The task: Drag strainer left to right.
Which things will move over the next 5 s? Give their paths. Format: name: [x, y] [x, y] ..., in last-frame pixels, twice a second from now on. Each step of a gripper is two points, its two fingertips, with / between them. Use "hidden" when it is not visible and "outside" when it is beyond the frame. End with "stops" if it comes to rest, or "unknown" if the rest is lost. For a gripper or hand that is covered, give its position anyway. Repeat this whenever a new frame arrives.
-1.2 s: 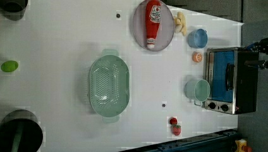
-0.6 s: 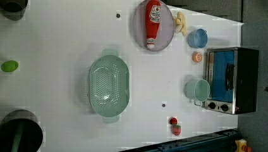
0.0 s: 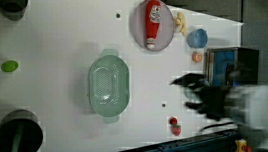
green strainer: [109, 86] [109, 86] [109, 86] [111, 86] [118, 86] [117, 84] [129, 85] [142, 84] [154, 83] [164, 83] [172, 82]
black robot gripper: [169, 84]/[185, 104] [117, 95]/[127, 118] [109, 83]/[114, 105] [111, 77]/[114, 97] [116, 75]/[118, 95] [122, 75]/[124, 95] [133, 77]/[136, 96] [145, 75]/[147, 93] [156, 74]/[158, 91] [165, 73]/[167, 90] [173, 73]/[175, 90]

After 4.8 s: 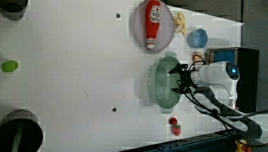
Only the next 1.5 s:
green strainer: [167, 82] [178, 82] [182, 82] [183, 82]
black robot gripper: [168, 73]/[171, 89] [179, 73]/[181, 90] [194, 72]/[198, 90] [209, 70]/[217, 89]

